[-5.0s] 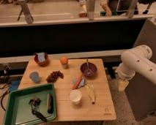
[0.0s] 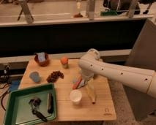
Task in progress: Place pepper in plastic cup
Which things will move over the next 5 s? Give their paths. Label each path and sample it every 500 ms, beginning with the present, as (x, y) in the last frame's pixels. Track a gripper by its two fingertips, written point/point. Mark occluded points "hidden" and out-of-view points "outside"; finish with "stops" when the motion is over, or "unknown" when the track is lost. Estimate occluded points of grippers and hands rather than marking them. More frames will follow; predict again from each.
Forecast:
robot's right gripper: (90, 87)/(79, 74) (88, 85)/(76, 74) (89, 83)/(77, 73) (87, 83)/(75, 74) (86, 84)/(74, 75) (85, 85)/(74, 77) (83, 85)/(75, 79) (84, 85)/(74, 78) (83, 85)/(75, 80) (81, 84)/(78, 81) (80, 83)/(77, 80)

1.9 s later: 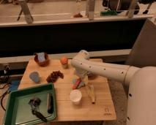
red-orange pepper: (78, 82) (78, 82) (78, 82) (77, 82) (77, 82) (77, 83) (77, 83) (74, 82) (71, 80) (68, 79) (65, 78)
robot's right gripper: (86, 84)/(74, 75) (85, 85)/(74, 76) (83, 85)/(75, 79) (83, 85)/(74, 78) (83, 86)/(75, 79) (81, 84)/(78, 81) (81, 84)/(77, 81) (78, 80)/(77, 79) (75, 78)/(74, 77) (73, 77)/(72, 76) (70, 75)/(69, 74)

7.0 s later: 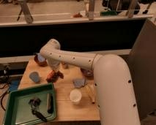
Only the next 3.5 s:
red-orange pepper: (52, 73) (49, 73) (47, 73) (43, 72) (39, 73) (35, 74) (32, 75) (33, 76)
robot's right gripper: (56, 72)/(54, 71) (53, 72)/(52, 71) (51, 71)/(50, 71) (46, 71)/(44, 71) (42, 71)/(40, 71) (38, 72)/(36, 72) (38, 75)/(28, 73) (41, 75)/(25, 72)

